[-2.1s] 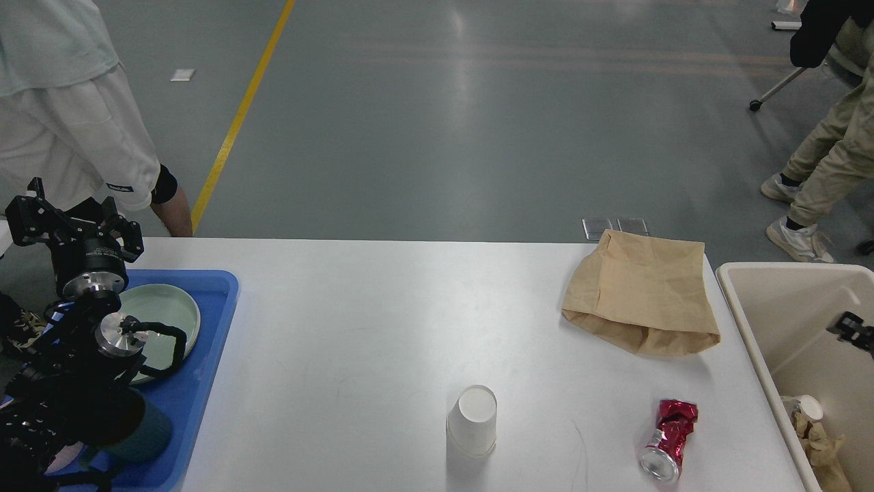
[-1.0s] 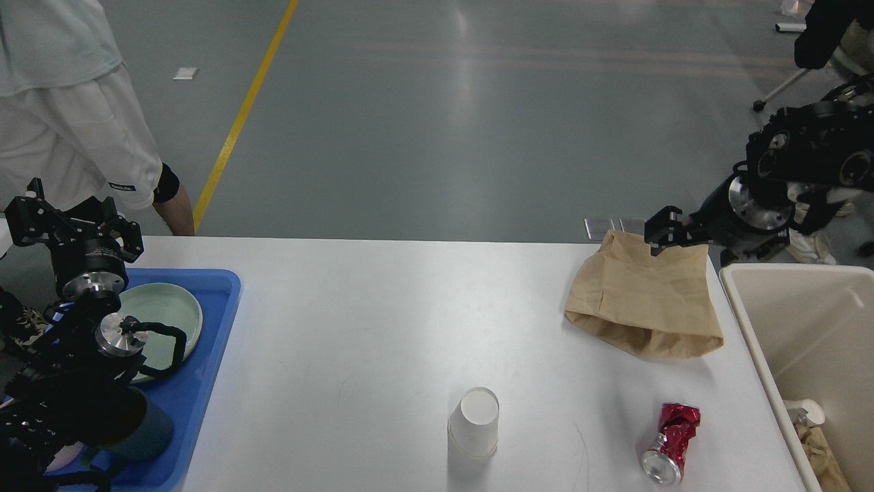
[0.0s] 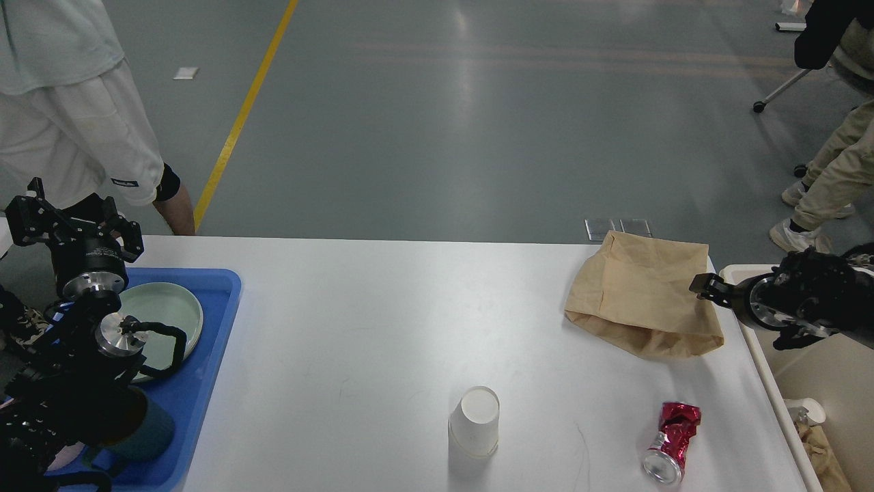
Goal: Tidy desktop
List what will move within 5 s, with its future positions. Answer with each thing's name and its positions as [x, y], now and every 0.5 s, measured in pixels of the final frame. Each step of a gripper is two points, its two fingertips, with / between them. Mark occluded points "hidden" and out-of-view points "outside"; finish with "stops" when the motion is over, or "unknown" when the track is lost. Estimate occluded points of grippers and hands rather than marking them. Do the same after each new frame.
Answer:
brown paper bag: [643, 295] [643, 295] [643, 295] [640, 294] [634, 281] [659, 232] [753, 219] [855, 339] [833, 414] [824, 408] [822, 407]
robot's right gripper: [702, 294]/[754, 320] [690, 290]/[740, 316] [676, 290]/[725, 315] [679, 307]/[699, 317] [666, 333]/[666, 333] [678, 264]/[678, 264] [775, 209]/[775, 209] outside [807, 352]/[865, 390] [632, 290]/[691, 302] [485, 354]/[544, 345]

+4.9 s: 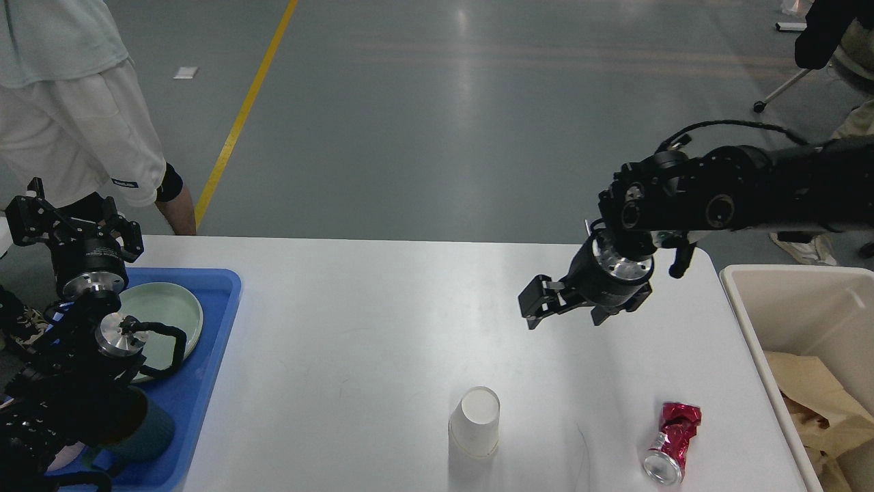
white paper cup: [474, 422] [474, 422] [474, 421] [472, 418] [471, 415] [533, 319] [698, 233] [826, 312] [788, 407] hidden hidden
robot's right gripper: [515, 333]/[574, 327] [443, 402]/[501, 388] [442, 410]/[499, 397] [449, 419]/[490, 410] [466, 419]/[470, 418] [514, 309]/[518, 308] [707, 189]/[711, 191] [858, 312]/outside [821, 358]/outside [720, 297]/[788, 310] [659, 324]/[728, 325]

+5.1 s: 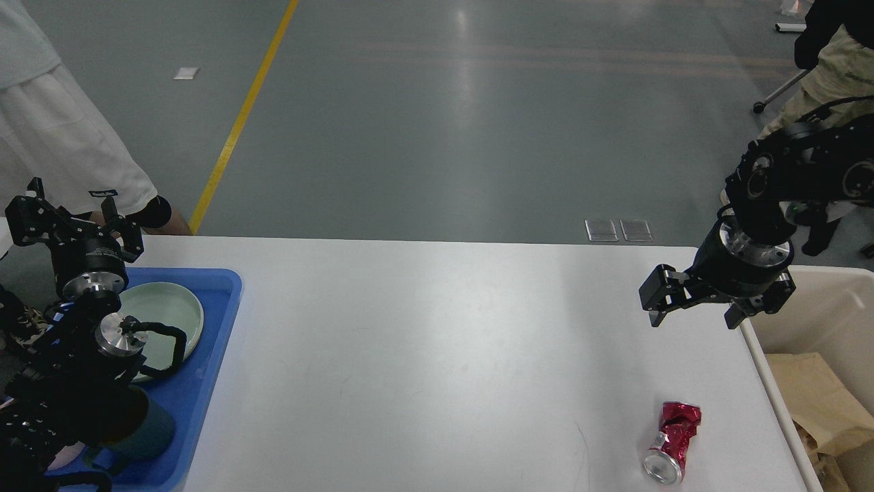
crushed red can: [671, 443] [671, 443] [671, 443] [671, 443] [671, 443] [671, 443] [671, 443] [679, 413] [717, 255] [833, 279] [831, 354]
robot's right gripper: [654, 324]/[724, 325] [605, 378]/[669, 384] [609, 391]/[672, 399] [613, 403]/[676, 412] [635, 428]/[698, 440] [645, 431]/[704, 446] [669, 446]/[669, 446] [670, 414]/[670, 414] [712, 227]/[712, 227] [861, 258]/outside [872, 309]/outside

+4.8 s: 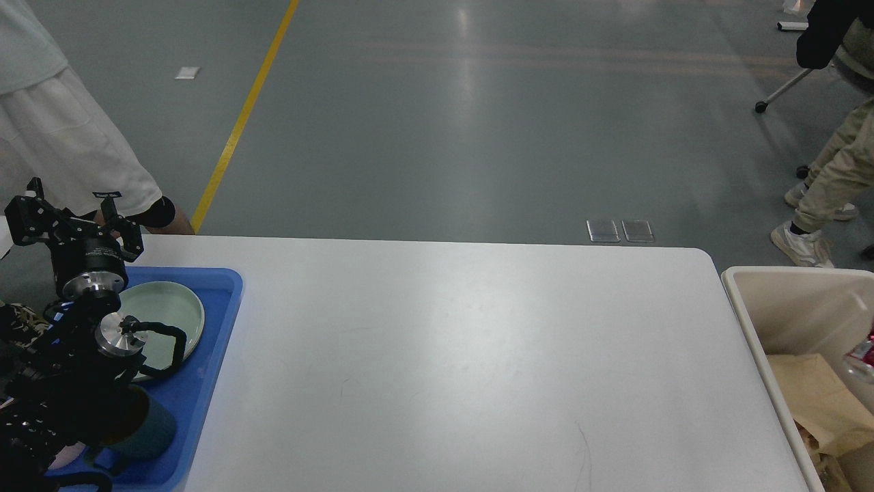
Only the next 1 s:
crushed red can: [869, 353] [771, 355] [780, 353]
robot's right gripper: outside [825, 284]/[841, 338] [789, 213]/[747, 255]

